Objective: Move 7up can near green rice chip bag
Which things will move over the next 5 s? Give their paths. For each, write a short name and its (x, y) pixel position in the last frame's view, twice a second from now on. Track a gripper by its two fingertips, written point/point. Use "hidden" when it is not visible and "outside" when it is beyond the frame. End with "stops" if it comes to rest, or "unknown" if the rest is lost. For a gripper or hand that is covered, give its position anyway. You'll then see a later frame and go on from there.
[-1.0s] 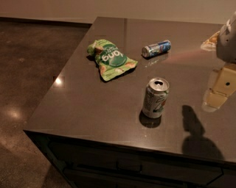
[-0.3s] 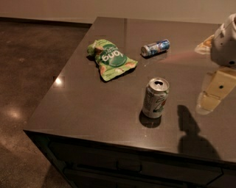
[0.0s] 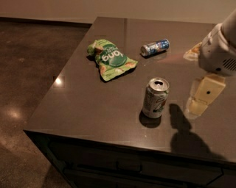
7up can: (155, 98) (155, 98) (155, 98) (155, 98) (154, 97) (151, 92) (145, 83) (138, 74) (133, 70) (132, 68) (131, 67)
robot gripper: (190, 116)/(185, 57) (175, 119)/(173, 63) (164, 119)/(164, 67) (158, 118)/(159, 70) (152, 110)/(155, 75) (146, 99)/(150, 75) (140, 88)/(144, 67) (133, 78)/(137, 59) (128, 73)/(132, 55) (126, 71)/(130, 54) (125, 70)/(129, 53)

